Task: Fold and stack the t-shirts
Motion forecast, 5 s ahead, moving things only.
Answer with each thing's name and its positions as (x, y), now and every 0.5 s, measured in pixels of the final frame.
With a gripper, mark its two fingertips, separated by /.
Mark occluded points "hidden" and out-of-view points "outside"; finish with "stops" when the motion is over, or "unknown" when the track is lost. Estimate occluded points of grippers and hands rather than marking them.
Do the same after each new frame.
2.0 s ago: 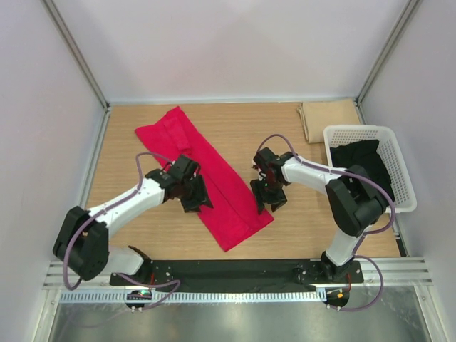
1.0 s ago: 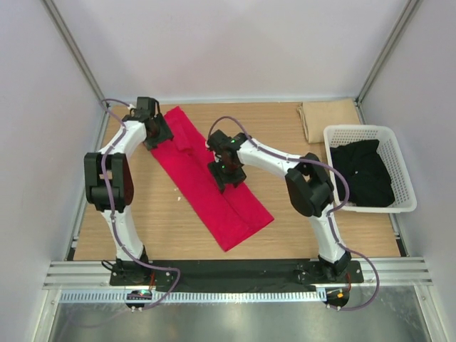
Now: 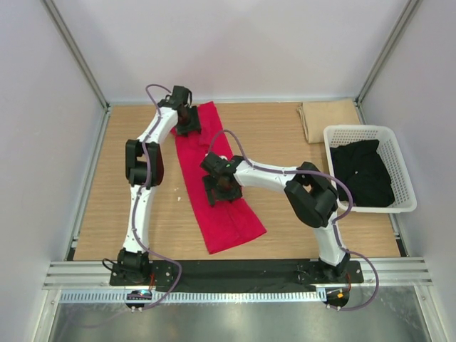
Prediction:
robot's left gripper: (189, 137)/(201, 133) (183, 133)/(195, 129) (205, 133)/(205, 133) (213, 131)/(213, 131) (220, 136)/(220, 136) (213, 131)/(219, 126) (203, 172)/(211, 169) (187, 243)/(196, 237) (191, 253)/(200, 246) (197, 254)/(205, 247) (200, 253)/(202, 252)
robot's right gripper: (213, 206)/(230, 202) (220, 192)/(238, 189) (252, 183)/(260, 183) (266, 192)/(274, 193) (260, 190)/(268, 190) (257, 194)/(271, 195) (255, 217)/(268, 220) (253, 230)/(265, 234) (251, 233)/(264, 236) (253, 234)/(265, 237) (253, 238)/(265, 241)

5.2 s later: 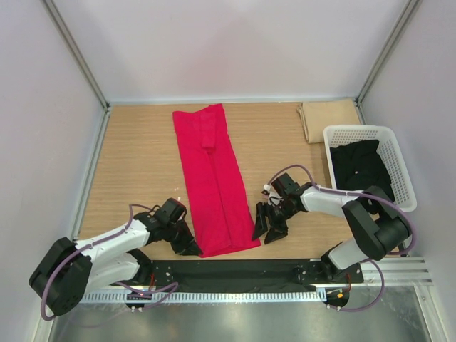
red t-shirt: (214, 182) (214, 182) (214, 182) (213, 178) (209, 160) (209, 155) (209, 155) (209, 154) (209, 151) stops
robot's left gripper: (201, 253)/(201, 252) (202, 253)/(202, 252) (202, 252)/(202, 252) (203, 240)/(203, 240) (193, 187)/(193, 187) (190, 172)/(190, 172) (188, 168)/(188, 168) (188, 166)/(188, 166) (187, 163)/(187, 163) (188, 160)/(188, 160) (185, 159)/(187, 156)
robot's right gripper: (253, 239)/(264, 242) (252, 240)/(262, 243) (255, 243)/(255, 243) (255, 232)/(255, 232) (236, 181)/(236, 181) (235, 162)/(235, 162) (229, 159)/(229, 159) (231, 157)/(231, 157) (230, 155)/(230, 155) (229, 149)/(229, 149) (227, 144)/(229, 147)

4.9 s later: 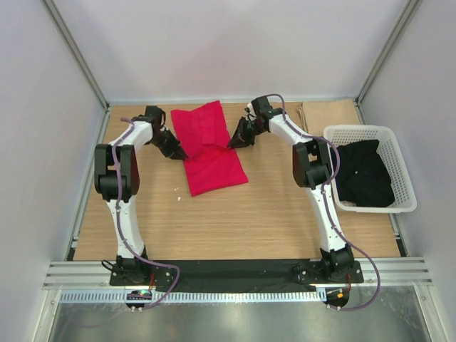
robot's left gripper: (186, 159)/(187, 157) (178, 141)/(184, 135) (201, 154)/(202, 153) (200, 147)/(200, 147) (196, 141)/(198, 138) (207, 163)/(208, 162) (200, 178)/(201, 177) (206, 181)/(207, 180) (202, 193)/(203, 192) (206, 171)/(206, 170) (202, 188)/(203, 188)
robot's right gripper: (228, 147)/(229, 148) (226, 131)/(233, 137) (210, 145)/(211, 145) (219, 140)/(219, 140) (225, 132)/(225, 132) (213, 169)/(213, 169) (227, 176)/(227, 176) (216, 176)/(216, 176) (226, 182)/(226, 182) (208, 170)/(208, 170) (212, 180)/(212, 180)

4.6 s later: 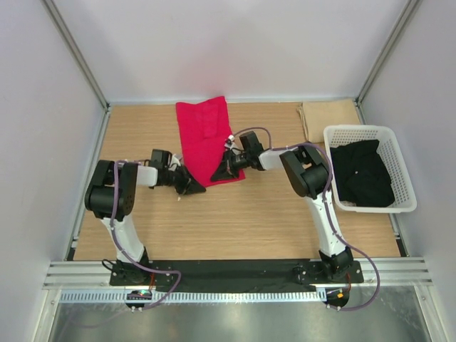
robot's left gripper: (204, 190)/(205, 189) (201, 172)/(202, 171) (205, 160)/(205, 159) (200, 150)/(201, 149) (200, 151)/(201, 149) (190, 150)/(195, 143) (186, 186)/(195, 176) (191, 186)/(198, 176) (194, 186)/(200, 177) (198, 184)/(199, 183) (196, 195)/(196, 195)
robot's right gripper: (211, 181)/(211, 181) (211, 172)/(211, 172) (210, 150)/(210, 150) (220, 140)/(220, 140) (226, 131)/(227, 132) (244, 140)/(251, 145) (243, 162)/(250, 167) (244, 166)/(251, 170) (245, 168)/(253, 172) (247, 169)/(255, 174) (248, 181)/(254, 188)

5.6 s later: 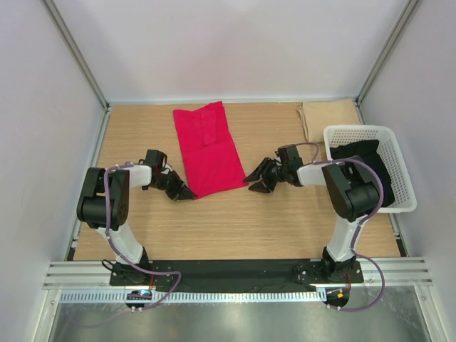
red t-shirt: (209, 150) (209, 150) (212, 159) (218, 180) (218, 191) (215, 182) (215, 178) (217, 174) stops
robot's left gripper: (196, 197)/(196, 197) (196, 197)/(196, 197) (195, 203)/(195, 203) (191, 225)/(191, 225) (185, 226)/(185, 226) (180, 186)/(180, 186) (187, 158)/(187, 158) (190, 154)/(192, 153) (173, 149)/(182, 143) (186, 153)/(190, 149) (201, 157)/(204, 155)
robot's right gripper: (245, 181)/(250, 188) (244, 180)/(247, 183) (248, 191)/(248, 191) (257, 215)/(257, 215) (259, 216)/(259, 216) (245, 178)/(245, 178) (245, 157)/(245, 157) (243, 150)/(243, 150) (235, 130)/(240, 136) (242, 143)/(243, 144) (230, 146)/(230, 146)

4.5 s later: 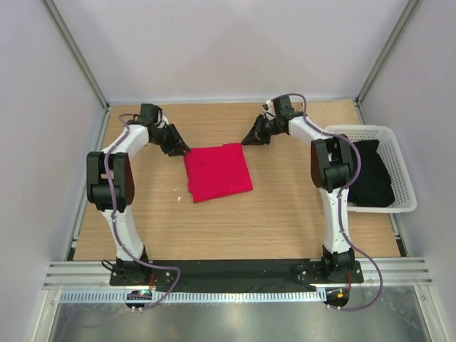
robot's left gripper: (187, 153)/(191, 150) (202, 159)/(205, 157) (200, 189)/(204, 187) (196, 181)/(202, 178) (194, 180)/(197, 176) (193, 169)/(197, 166) (199, 164)/(202, 161) (192, 147)/(201, 141) (197, 149)/(206, 144) (208, 162)/(222, 161) (239, 181)/(250, 192)
robot's right gripper: (241, 144)/(242, 144) (230, 146)/(230, 146) (230, 141)/(230, 141) (235, 135)/(238, 138) (222, 188)/(222, 189) (227, 177)/(227, 178) (239, 184)/(240, 185) (238, 141)/(247, 145) (241, 150)/(252, 154) (248, 150)/(259, 156) (292, 126)/(306, 135)

